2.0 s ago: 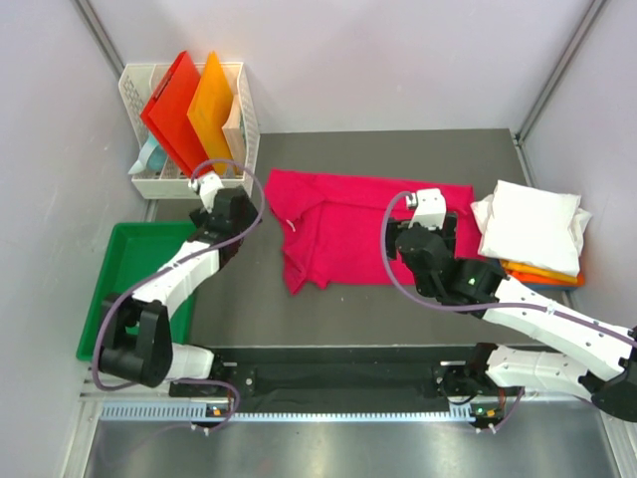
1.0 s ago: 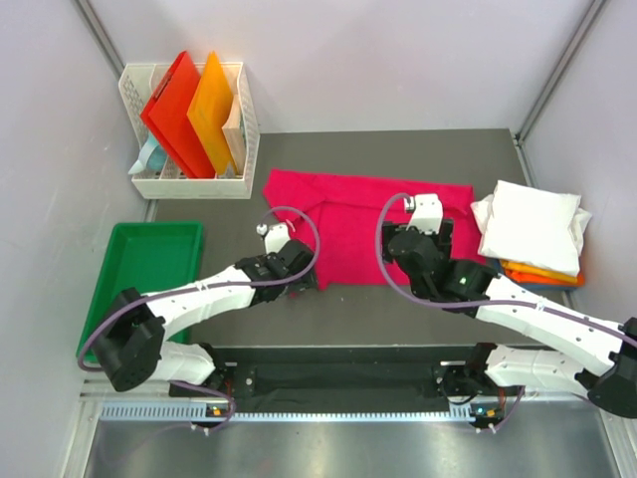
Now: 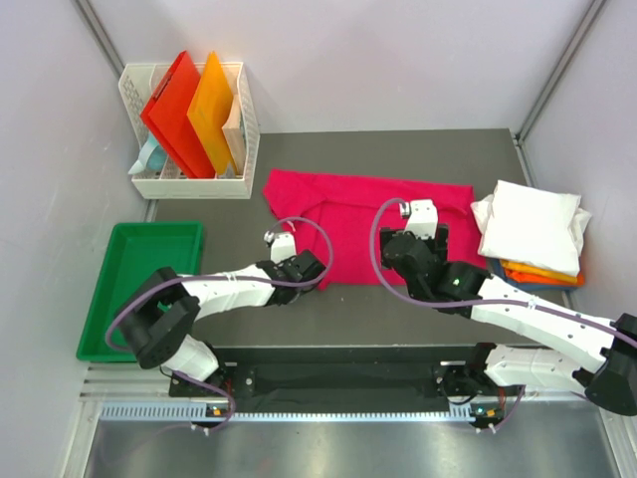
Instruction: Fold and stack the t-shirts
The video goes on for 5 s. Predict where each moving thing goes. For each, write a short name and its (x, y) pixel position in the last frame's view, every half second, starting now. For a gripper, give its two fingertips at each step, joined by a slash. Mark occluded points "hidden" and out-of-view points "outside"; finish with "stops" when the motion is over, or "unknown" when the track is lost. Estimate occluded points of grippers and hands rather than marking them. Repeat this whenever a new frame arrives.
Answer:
red t-shirt: (371, 231) (373, 228) (376, 220) (379, 213) stops
robot's left gripper: (284, 288)/(286, 287) (289, 258)/(289, 258) (296, 216)/(296, 216) (293, 198)/(321, 196) (274, 200)/(294, 194) (281, 214)/(300, 208) (281, 219)/(299, 213) (285, 216)/(291, 214) stops

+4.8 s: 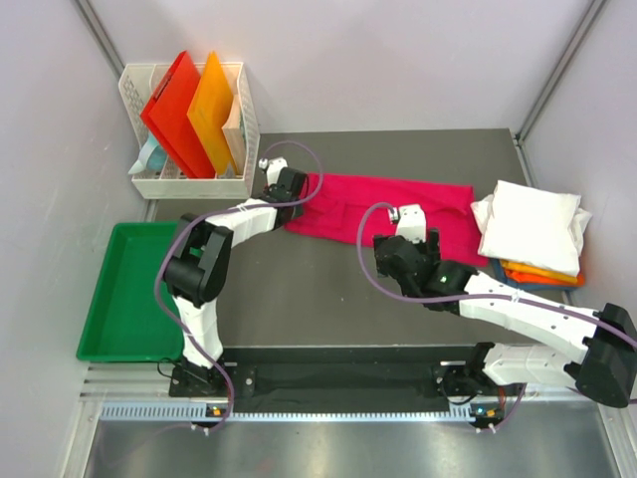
red t-shirt: (378, 212) (378, 212) (372, 212) (367, 213) (365, 219) (364, 227) (362, 229) (360, 230) (360, 230) (359, 231) (357, 236)
robot's left gripper: (284, 212)/(293, 209) (287, 213)/(289, 212) (287, 207)/(287, 207) (270, 223)/(270, 223) (255, 227)/(255, 227) (240, 244)/(240, 244) (237, 252)/(237, 252) (244, 252)/(244, 252) (244, 251)/(244, 251) (245, 252)/(245, 252) (238, 265)/(238, 265)
robot's right gripper: (388, 253)/(422, 249) (388, 252)/(422, 248) (403, 241)/(437, 242) (433, 246)/(462, 253) (459, 250)/(484, 264) (457, 246)/(482, 260) (459, 270)/(480, 282) (459, 279)/(479, 293) (462, 280)/(469, 287) (467, 281)/(467, 281) (469, 285)/(469, 285)

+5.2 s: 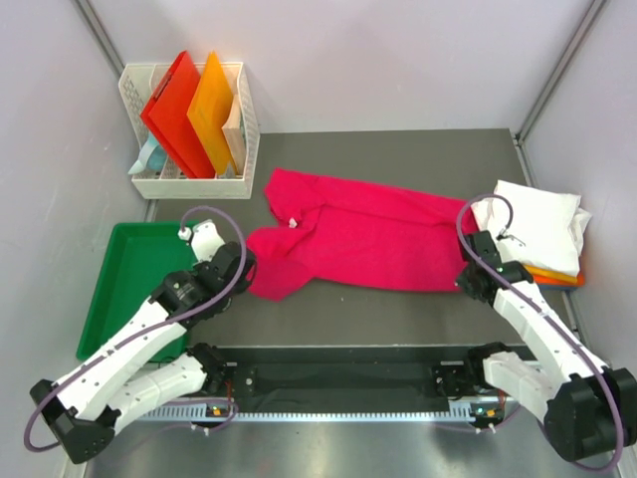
robot's left gripper: (236, 276)/(236, 276) (252, 296)/(252, 296) (256, 307)/(256, 307) (249, 275)/(249, 275) (226, 244)/(226, 244) (224, 248)/(224, 248) (230, 249)/(230, 249) (243, 222)/(243, 222) (253, 203)/(253, 203) (260, 191)/(260, 191) (263, 184)/(263, 184)
robot's right gripper: (468, 286)/(468, 286) (462, 291)/(462, 291) (465, 297)/(465, 297) (472, 291)/(472, 291) (472, 292)/(472, 292) (473, 297)/(473, 297) (470, 297)/(470, 297) (478, 285)/(478, 285) (474, 265)/(474, 265) (467, 258)/(467, 258) (467, 243)/(467, 243)

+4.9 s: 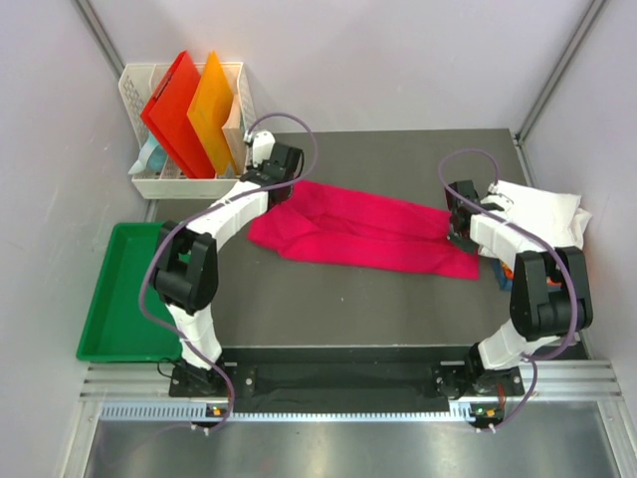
robot's left gripper: (262, 186)/(262, 186) (251, 186)/(278, 177) (256, 194)/(286, 185) (289, 227)/(316, 221) (284, 245)/(310, 239) (275, 230)/(306, 222) (258, 239)/(282, 228) (270, 234)/(284, 228) (274, 237)/(285, 232) (278, 236)/(281, 235) (279, 230)/(279, 230)
robot's right gripper: (466, 246)/(466, 246) (462, 236)/(470, 242) (454, 232)/(455, 233) (450, 265)/(450, 265) (448, 268)/(448, 268) (446, 271)/(447, 271) (415, 252)/(418, 253) (419, 250)/(421, 251) (420, 253)/(422, 253) stops

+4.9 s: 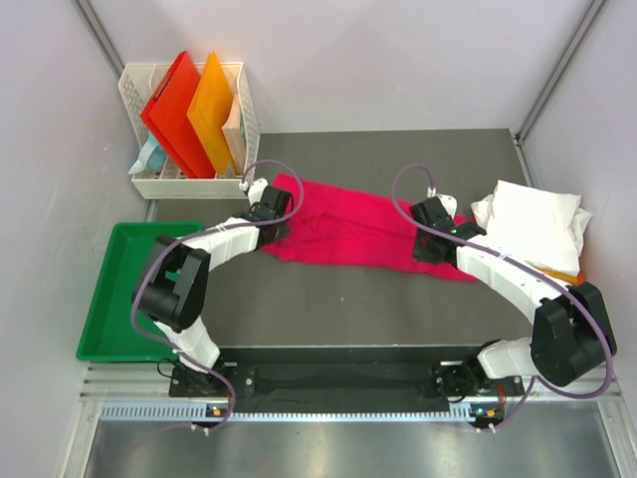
robot's left gripper: (278, 233)/(278, 233) (300, 194)/(300, 194) (319, 187)/(319, 187) (331, 194)/(331, 194) (336, 190)/(346, 190) (299, 190)/(330, 184) (305, 207)/(305, 207) (278, 227)/(278, 227) stops
robot's right gripper: (421, 256)/(422, 256) (421, 256)/(422, 256) (424, 260)/(424, 260) (425, 265)/(426, 265) (427, 269)/(428, 269) (422, 268)/(423, 268) (417, 269)/(417, 269) (361, 218)/(362, 218) (300, 208)/(300, 208) (298, 228)/(298, 228) (309, 218)/(309, 218)

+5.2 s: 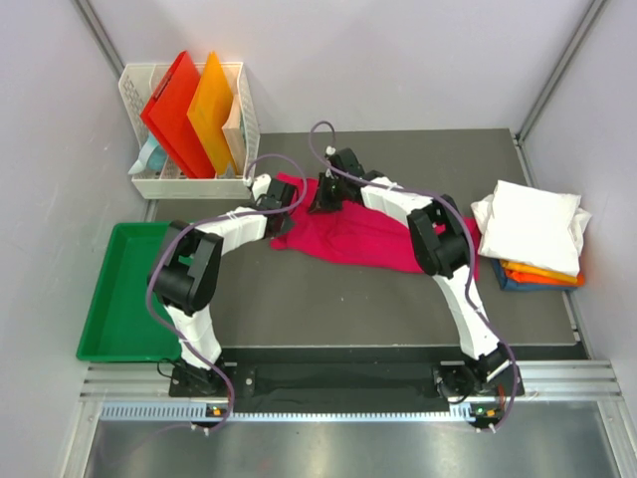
red t-shirt: (369, 228) (370, 228) (375, 228) (375, 228) (374, 228) (374, 228) (373, 228) (360, 227) (347, 226) stops
robot's left gripper: (282, 228)/(282, 228) (281, 231)/(281, 231) (279, 232)/(279, 232) (276, 229)/(276, 229) (301, 205)/(302, 205) (312, 208)/(313, 208) (307, 195)/(307, 195) (289, 202)/(289, 202) (263, 209)/(263, 209) (274, 207)/(280, 204) (282, 252)/(282, 252)
robot's right gripper: (309, 212)/(309, 212) (322, 203)/(322, 203) (356, 202)/(356, 202) (347, 188)/(354, 190) (384, 216)/(390, 218) (406, 239)/(409, 240) (407, 245)/(410, 246) (406, 246)/(410, 248) (408, 231)/(414, 232) (428, 190)/(428, 190) (426, 195)/(426, 195)

